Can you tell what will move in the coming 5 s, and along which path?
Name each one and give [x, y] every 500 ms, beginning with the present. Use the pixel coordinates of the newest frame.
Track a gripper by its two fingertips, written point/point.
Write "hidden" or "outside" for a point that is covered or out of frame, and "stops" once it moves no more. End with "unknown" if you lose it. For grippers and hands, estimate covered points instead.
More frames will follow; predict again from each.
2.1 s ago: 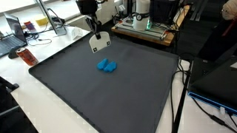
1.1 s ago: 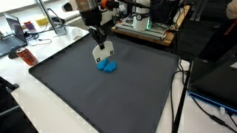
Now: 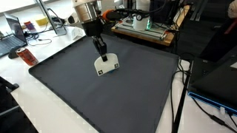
white dough scraper: [107, 64] [106, 65] [106, 64] [106, 64] [106, 65] [106, 64] [107, 62] [107, 56] [106, 48] [104, 45] [101, 44]
gripper: [105, 60]/[105, 61] [106, 61]/[106, 61] [104, 61]/[104, 61] [104, 61]/[104, 61] [104, 61]/[105, 61] [105, 61]/[105, 61] [106, 59]/[106, 59] [106, 53]/[106, 53] [105, 44]/[105, 45] [102, 41]/[102, 41] [100, 42]/[100, 42]

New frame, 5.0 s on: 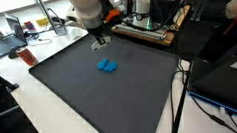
white dough scraper: [101, 44] [97, 44] hidden hidden hidden hidden hidden [98, 45] [95, 46] [94, 49] [97, 53]
gripper: [100, 42]/[100, 42] [96, 43]/[96, 43] [96, 43]/[96, 43] [97, 45]/[97, 45] [102, 48]/[102, 49] [97, 49]/[98, 50] [99, 45]/[99, 45] [101, 44]/[101, 45] [97, 43]/[97, 43] [96, 48]/[96, 48] [98, 51]/[99, 51]

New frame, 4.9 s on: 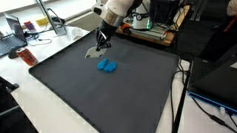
white dough scraper: [96, 52] [99, 54] [100, 55] [99, 55] [99, 56] [104, 60] [104, 60] [104, 60] [102, 58] [102, 57] [104, 58]
gripper: [97, 50]/[97, 51] [102, 52]/[102, 53] [103, 52]/[103, 53] [102, 52]/[102, 52] [102, 53]/[103, 54] [107, 58]/[108, 58] [107, 58]/[108, 58] [107, 57]/[107, 58] [106, 55]/[106, 55] stops

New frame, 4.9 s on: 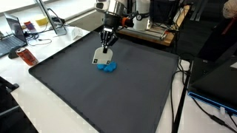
white dough scraper: [103, 56] [109, 62] [114, 64] [112, 63] [116, 64] [122, 61] [115, 54] [113, 54] [113, 56] [111, 58] [111, 61]
gripper: [105, 53]/[105, 53] [111, 59]/[111, 59] [115, 60]/[116, 60] [114, 60]/[114, 60] [117, 61]/[118, 61] [122, 57]/[123, 57] [114, 50]/[115, 50] [112, 51]/[113, 51] [112, 52]/[113, 53] [110, 55]/[111, 55] [110, 59]/[111, 59]

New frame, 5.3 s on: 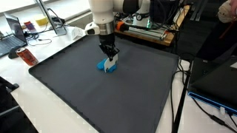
white dough scraper: [111, 63] [111, 64] [110, 65] [106, 68] [104, 69] [107, 67] [111, 65] [116, 59] [118, 54] [118, 47] [112, 43]
gripper: [110, 60]/[111, 60] [111, 62]/[111, 62] [110, 63]/[110, 63] [105, 66]/[105, 66] [103, 67]/[104, 67] [105, 67]/[106, 67] [111, 64]/[112, 64] [116, 59]/[116, 59] [117, 53]/[118, 53] [118, 45]/[118, 45] [111, 38]/[112, 38]

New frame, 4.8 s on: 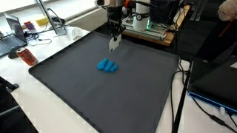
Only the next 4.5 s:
white dough scraper: [115, 43] [107, 42] [101, 47] [102, 52] [103, 50] [106, 47] [105, 46] [102, 48] [101, 52] [103, 57]
gripper: [114, 40]/[115, 41] [106, 38]/[106, 38] [101, 45]/[101, 45] [103, 50]/[103, 51] [105, 49]/[106, 49] [109, 45]/[110, 46] [109, 46]/[109, 47] [103, 44]/[104, 45] [103, 51]/[104, 51] [104, 54]/[105, 55]

